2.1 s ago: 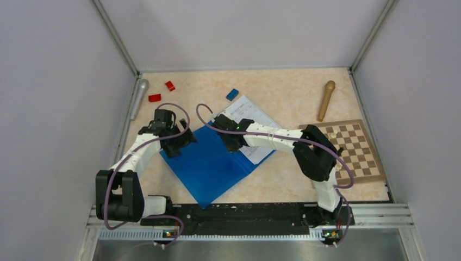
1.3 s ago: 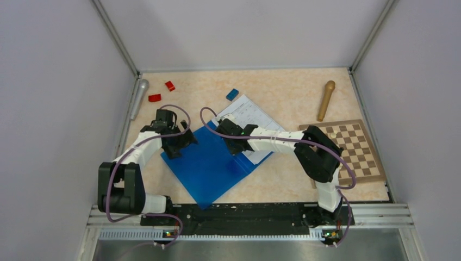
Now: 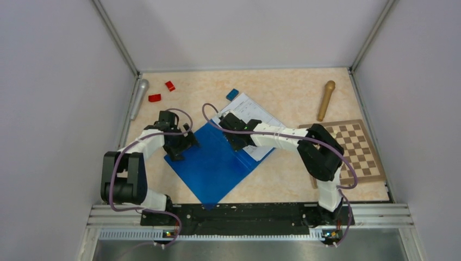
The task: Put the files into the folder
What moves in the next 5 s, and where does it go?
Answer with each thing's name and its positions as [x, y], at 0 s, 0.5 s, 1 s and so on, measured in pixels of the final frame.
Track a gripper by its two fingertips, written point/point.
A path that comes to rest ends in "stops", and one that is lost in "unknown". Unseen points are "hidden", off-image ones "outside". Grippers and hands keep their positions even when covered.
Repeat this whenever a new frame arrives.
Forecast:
blue folder: [225, 147] [225, 146] [226, 145] [226, 143] [227, 141] [229, 142] [231, 144] stops
white printed sheets: [249, 126] [249, 125] [249, 123] [247, 120] [252, 122] [255, 125] [259, 129] [259, 128] [259, 127] [263, 132] [262, 132]
robot's left gripper: [184, 158]/[200, 147] [185, 158]/[200, 147] [185, 158]/[201, 147] [188, 158]/[203, 146] [200, 151]/[212, 138] [201, 146]/[214, 133] [201, 147]/[215, 136] [201, 147]/[216, 136] [201, 147]/[216, 136] [202, 148]/[216, 137] [195, 140]/[211, 130]
robot's right gripper: [237, 146]/[238, 145] [238, 146]/[239, 145] [238, 144]/[239, 144] [237, 142]/[238, 141] [237, 142]/[238, 142] [241, 146]/[242, 146] [241, 144]/[242, 144] [243, 146]/[243, 146] [242, 147]/[243, 146] [243, 151]/[244, 150] [238, 140]/[252, 135]

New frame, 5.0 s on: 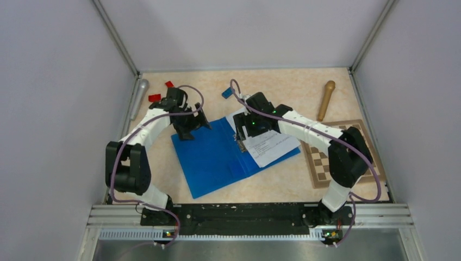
white printed sheets: [262, 132] [262, 132] [262, 132] [261, 134] [260, 138] [262, 140] [263, 141] [263, 141] stops
robot's left gripper: [195, 139]/[211, 129] [188, 144]/[205, 134] [172, 154]/[189, 142] [177, 162]/[193, 149] [179, 160]/[194, 148] [180, 159]/[195, 147] [171, 152]/[188, 140] [178, 156]/[193, 145] [179, 155]/[195, 144] [182, 153]/[198, 141] [183, 142]/[199, 131]
robot's right gripper: [238, 138]/[252, 133] [262, 128]/[277, 127] [279, 127]/[294, 129] [275, 131]/[289, 132] [278, 141]/[285, 142] [276, 144]/[292, 144] [278, 134]/[299, 134] [283, 138]/[290, 139] [283, 144]/[287, 145] [275, 148]/[279, 148] [279, 127]/[294, 130]

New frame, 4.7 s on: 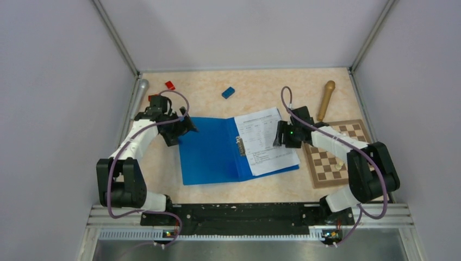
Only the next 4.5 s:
blue folder: [235, 148] [236, 147] [228, 146] [226, 145] [227, 145] [227, 146] [227, 146] [231, 144] stops
white printed sheets: [266, 141] [267, 141] [254, 145] [243, 146] [236, 145] [233, 145] [233, 146] [236, 144] stops
robot's left gripper: [183, 142]/[198, 131] [184, 140]/[199, 129] [194, 126]/[208, 115] [223, 121]/[237, 112] [240, 115]/[254, 106] [193, 126]/[206, 114] [199, 156]/[212, 148] [200, 148]/[216, 142] [184, 119]/[203, 113] [167, 129]/[186, 121]
robot's right gripper: [275, 144]/[285, 146] [277, 136]/[292, 139] [261, 142]/[276, 144] [252, 143]/[265, 147] [252, 143]/[265, 147] [265, 137]/[277, 141] [255, 144]/[265, 147] [265, 130]/[284, 134] [283, 117]/[305, 120] [286, 116]/[308, 119]

